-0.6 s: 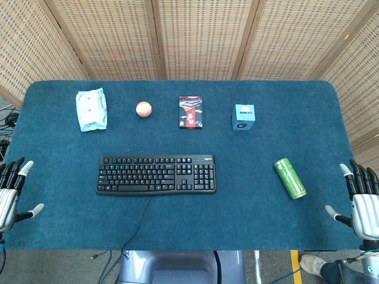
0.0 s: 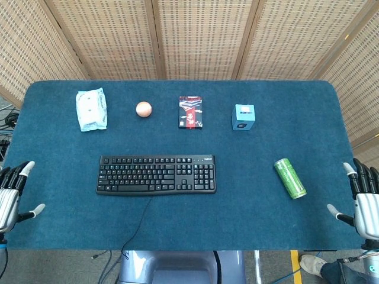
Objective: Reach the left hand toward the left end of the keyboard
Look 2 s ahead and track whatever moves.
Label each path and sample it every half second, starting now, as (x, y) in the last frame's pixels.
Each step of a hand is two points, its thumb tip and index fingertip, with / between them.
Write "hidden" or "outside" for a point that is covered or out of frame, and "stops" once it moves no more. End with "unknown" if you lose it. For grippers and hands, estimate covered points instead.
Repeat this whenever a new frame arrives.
left robot hand: (44, 205)/(33, 163) (62, 199)/(72, 175) (82, 204)/(94, 184) (89, 203)/(100, 183) (92, 203)/(102, 183)

